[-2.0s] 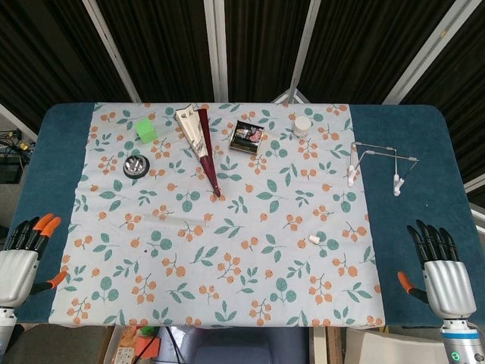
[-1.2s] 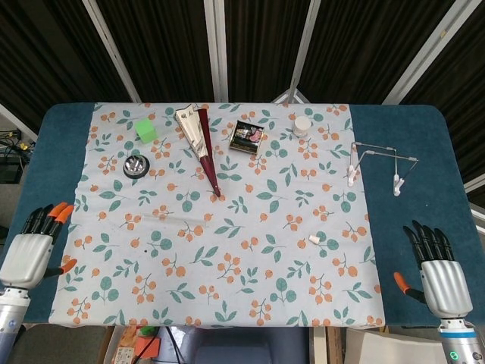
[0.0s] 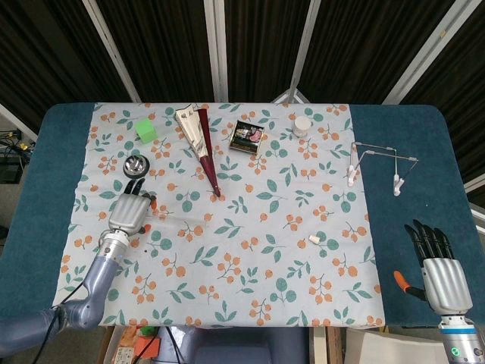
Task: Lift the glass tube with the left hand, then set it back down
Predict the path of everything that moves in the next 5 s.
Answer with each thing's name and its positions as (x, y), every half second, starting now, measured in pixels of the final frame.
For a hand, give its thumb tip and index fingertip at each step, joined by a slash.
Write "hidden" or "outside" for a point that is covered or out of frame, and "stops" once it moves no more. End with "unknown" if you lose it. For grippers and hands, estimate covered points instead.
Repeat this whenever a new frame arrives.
clear glass test tube: (174, 220) (174, 220) (173, 216) (173, 216) (177, 214) (181, 201) (179, 189) (174, 186) (172, 184) stops
left robot hand: (146, 227)/(154, 207) (161, 225)/(167, 210) (161, 223)/(167, 210) (162, 223)/(167, 211) (167, 220)/(171, 209) (172, 207)/(174, 196) (172, 196)/(174, 184) (167, 193)/(167, 182) (165, 191)/(166, 180) stops
right robot hand: (395, 271)/(405, 224) (396, 271)/(407, 224) (396, 271)/(408, 224) (394, 271)/(406, 224) (395, 271)/(408, 224) (386, 262)/(393, 223) (359, 249)/(360, 223) (321, 249)/(322, 230) (314, 244)/(316, 227) (312, 244)/(314, 229) (316, 242)/(319, 233)

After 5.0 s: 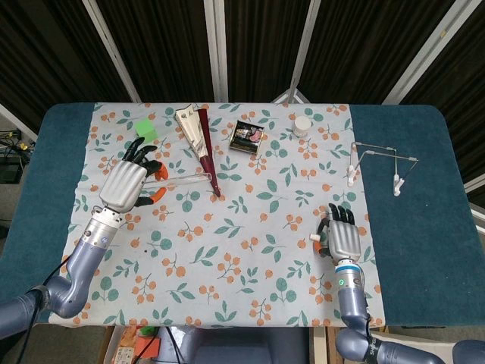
clear glass test tube: (172, 181) (171, 181) (172, 182) (173, 183) (187, 186) (209, 186) (223, 188) (226, 188) (229, 187) (231, 188) (233, 190)
small white stopper: (315, 237) (315, 237) (315, 237) (313, 235) (316, 211) (320, 180) (320, 168) hidden hidden hidden hidden
left robot hand: (164, 188)/(166, 178) (164, 188)/(165, 178) (165, 189)/(166, 178) (166, 189)/(167, 178) (180, 192)/(181, 182) (202, 193)/(203, 183) (216, 195)/(216, 186) (217, 195)/(218, 185) (221, 195)/(221, 185) (224, 197)/(224, 186) (225, 198)/(225, 188)
right robot hand: (316, 242)/(319, 233) (316, 242)/(319, 233) (315, 241)/(318, 232) (313, 239)/(316, 231) (315, 215)/(318, 207) (320, 185)/(323, 176) (317, 174)/(317, 164) (302, 181)/(294, 166) (294, 182)/(284, 166) (286, 182)/(276, 166) (286, 183)/(275, 167)

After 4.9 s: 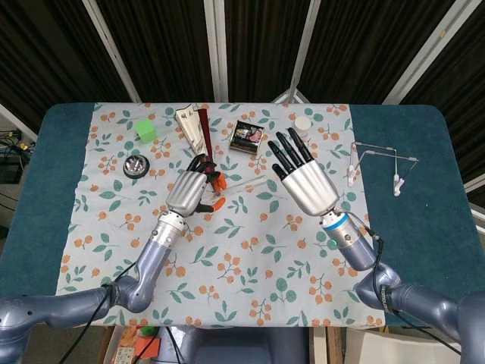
clear glass test tube: (233, 190) (235, 192) (236, 192) (238, 192) (239, 193) (240, 193) (242, 193) (244, 193) (246, 193) (249, 191) (249, 189)
left robot hand: (224, 198)/(224, 188) (226, 200)/(227, 190) (227, 201)/(227, 190) (228, 201)/(228, 191) (229, 202)/(230, 191) (230, 203)/(231, 192) (232, 204)/(232, 193) (234, 203)/(234, 193) (237, 203)/(237, 193) (239, 202)/(239, 191) (239, 200)/(239, 189)

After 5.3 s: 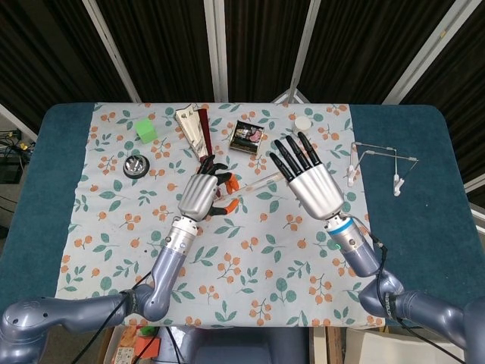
right robot hand: (293, 183)/(271, 154) (298, 182)/(283, 158) (298, 181)/(285, 157) (296, 182)/(286, 155) (292, 187)/(286, 161) (288, 190)/(282, 165) (283, 191)/(277, 166) (283, 193)/(276, 168) (283, 195)/(276, 169) (283, 195)/(276, 169) (285, 194)/(277, 165)

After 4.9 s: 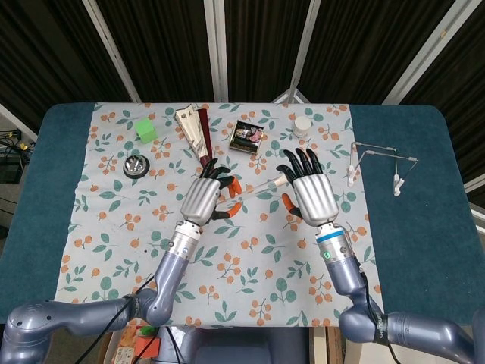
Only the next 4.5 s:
clear glass test tube: (252, 193) (250, 193) (237, 195) (221, 207) (217, 221) (210, 228) (204, 230) (198, 232) stops
small white stopper: (283, 180) (282, 182) (269, 181) (252, 196) (248, 213) (242, 221) (236, 225) (231, 234) stops
left robot hand: (241, 202)/(240, 193) (239, 204)/(239, 193) (228, 206)/(227, 195) (211, 217)/(212, 206) (207, 229)/(208, 219) (200, 234)/(201, 225) (194, 236)/(195, 226) (187, 237)/(189, 225) (174, 235)/(180, 212) (162, 234)/(170, 197)
right robot hand: (284, 194)/(277, 168) (286, 193)/(280, 150) (302, 185)/(299, 143) (314, 179)/(314, 136) (314, 175)/(316, 132) (315, 176)/(316, 132) (315, 179)/(315, 135) (313, 184)/(312, 140) (317, 191)/(317, 146) (325, 199)/(326, 153)

